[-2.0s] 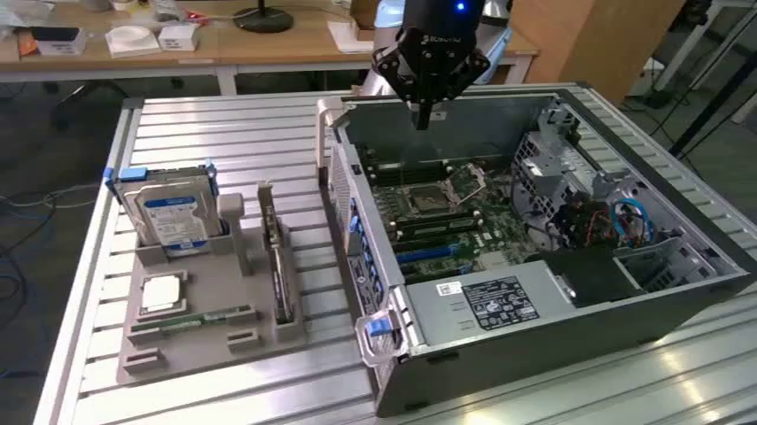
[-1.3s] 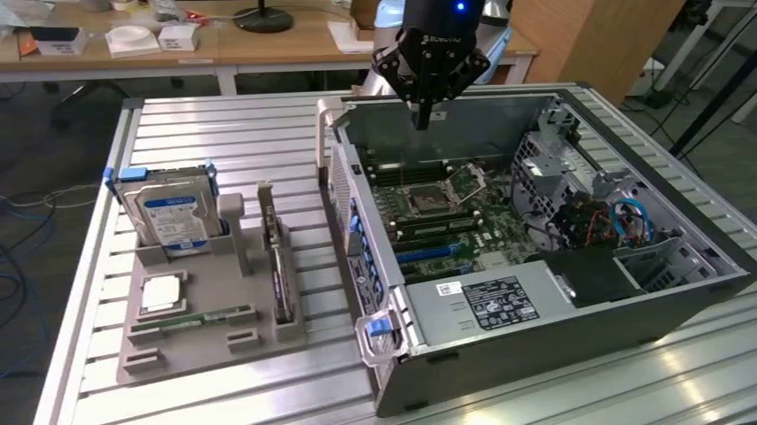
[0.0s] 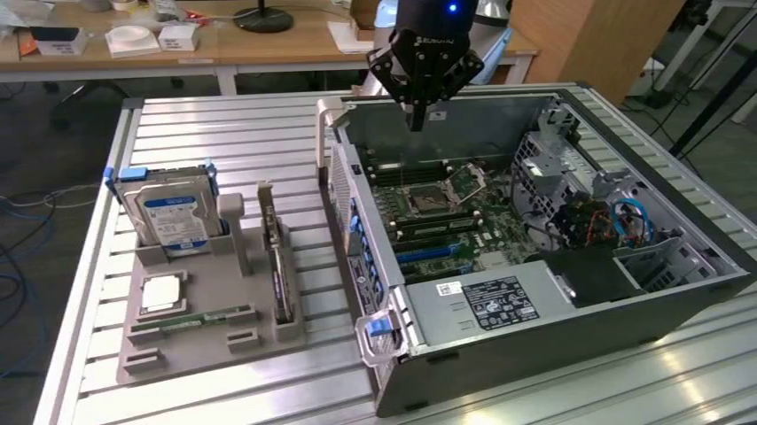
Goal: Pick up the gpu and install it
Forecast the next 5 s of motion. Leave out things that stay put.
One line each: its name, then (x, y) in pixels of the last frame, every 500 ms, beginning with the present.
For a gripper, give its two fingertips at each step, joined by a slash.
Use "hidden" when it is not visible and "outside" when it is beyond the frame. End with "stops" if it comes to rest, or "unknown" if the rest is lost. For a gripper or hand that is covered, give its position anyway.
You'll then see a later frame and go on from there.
gripper: (409, 125)/(409, 125) (407, 125)/(406, 125) (401, 126)/(401, 126) (393, 127)/(393, 127) (388, 128)/(387, 128) (384, 129)/(383, 129) (376, 130)/(375, 130) (371, 130)/(370, 130) (367, 131)/(367, 131) (364, 132)/(363, 132) (356, 133)/(355, 133)

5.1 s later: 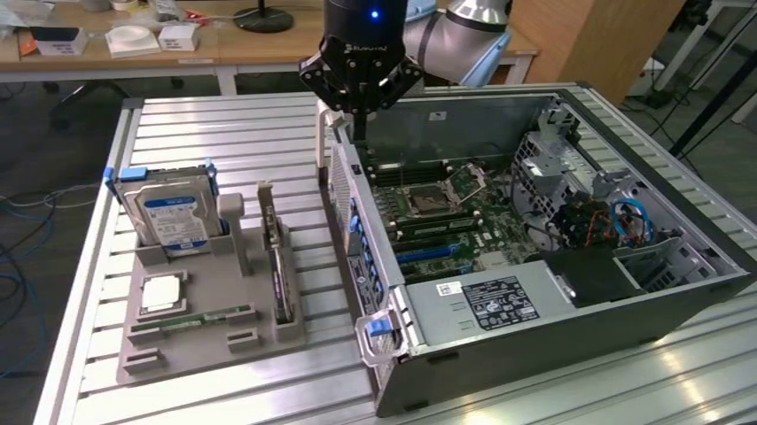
gripper: (354, 133)/(354, 133) (349, 134)/(348, 134) (344, 135)/(344, 135) (339, 136)/(338, 136) (335, 137)/(335, 137) (333, 137)/(332, 137) (329, 138)/(329, 138) (326, 138)/(326, 138) (322, 139)/(321, 139) (317, 140)/(317, 140) (313, 141)/(313, 141)

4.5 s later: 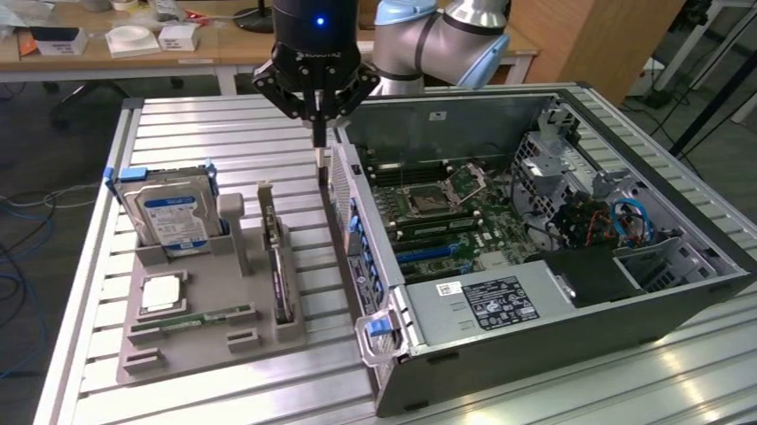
gripper: (317, 140)/(317, 140) (313, 141)/(313, 141) (310, 141)/(309, 141) (306, 142)/(305, 142) (302, 143)/(301, 143) (297, 144)/(297, 144) (293, 145)/(292, 145) (288, 145)/(288, 145) (283, 146)/(283, 146) (278, 147)/(278, 147) (274, 148)/(273, 148)

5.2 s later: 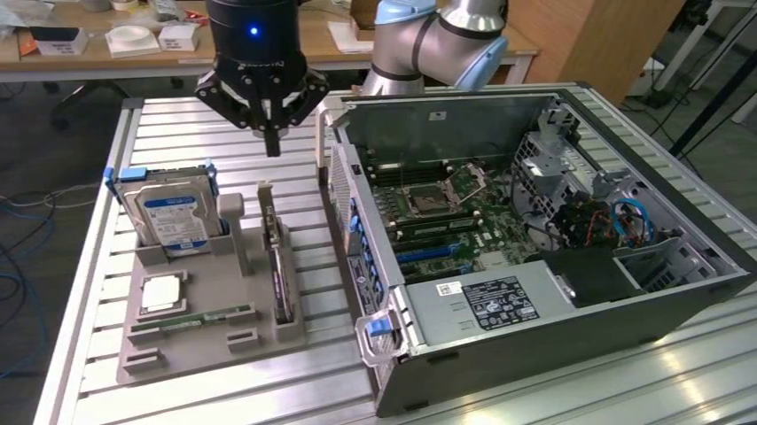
gripper: (272, 149)/(272, 149) (267, 150)/(267, 150) (262, 151)/(262, 151) (257, 153)/(257, 153) (253, 153)/(252, 153) (253, 153)/(252, 153) (253, 154)/(252, 154) (251, 154)/(250, 154) stops

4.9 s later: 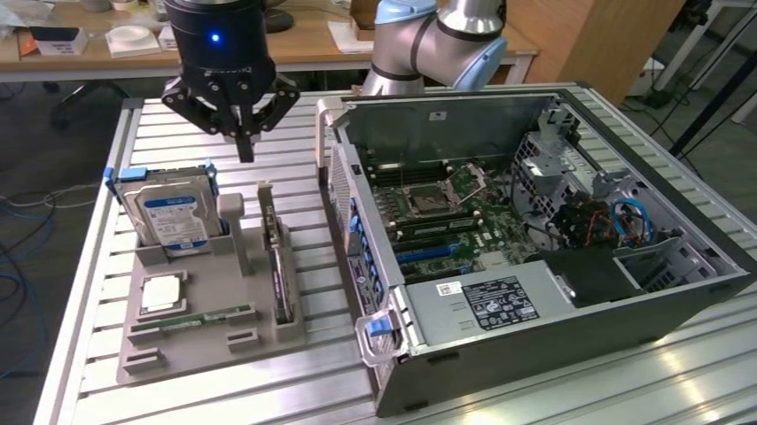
gripper: (246, 155)/(245, 155) (244, 155)/(243, 155) (243, 155)/(242, 155) (242, 155)/(242, 155) (240, 156)/(239, 156) (238, 156)/(238, 156) (239, 156)/(236, 156) (248, 156)/(228, 157) stops

